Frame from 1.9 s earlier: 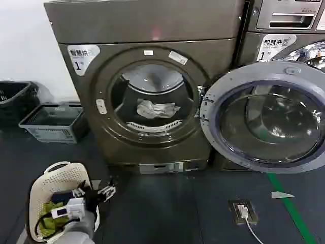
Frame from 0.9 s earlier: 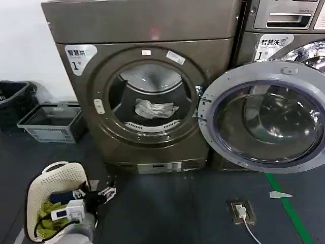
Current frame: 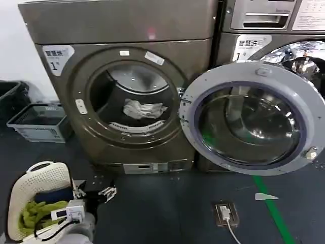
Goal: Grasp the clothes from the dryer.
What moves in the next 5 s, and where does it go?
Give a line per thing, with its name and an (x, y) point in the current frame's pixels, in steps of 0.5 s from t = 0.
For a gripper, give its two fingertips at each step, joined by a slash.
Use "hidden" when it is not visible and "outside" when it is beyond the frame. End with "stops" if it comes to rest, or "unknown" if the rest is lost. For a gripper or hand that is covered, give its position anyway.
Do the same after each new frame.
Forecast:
grey cloth: (144, 110) (137, 111) (136, 111) (138, 114) (137, 118) (136, 122) (135, 128) (134, 134) (134, 140) (133, 145) (131, 150)
robot gripper: (85, 181)/(112, 180) (85, 181)/(112, 180) (86, 180)/(113, 179) (85, 180)/(113, 180) (85, 180)/(112, 180) (85, 180)/(112, 180) (85, 181)/(112, 180) (85, 181)/(112, 180) (86, 181)/(113, 180) (86, 177)/(114, 177) (87, 171)/(114, 170)

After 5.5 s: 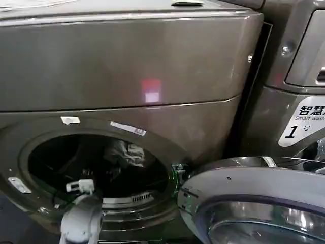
grey cloth: (129, 154) (129, 154) (129, 154) (129, 154) (129, 154) (129, 154) (129, 154) (131, 155) (132, 153) (129, 144) (126, 136)
robot gripper: (88, 164)/(115, 164) (97, 146)/(121, 148) (105, 140)/(127, 142) (109, 143)/(129, 141) (111, 148)/(129, 144) (112, 149)/(131, 145) (119, 156)/(135, 149) (124, 158)/(137, 151) (129, 156)/(135, 152) (127, 145)/(131, 143) (122, 133)/(126, 132)

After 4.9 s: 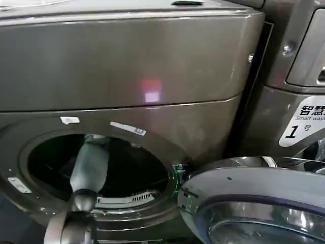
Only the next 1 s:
robot gripper: (123, 135)/(127, 134) (116, 126)/(120, 125) (112, 120)/(116, 119)

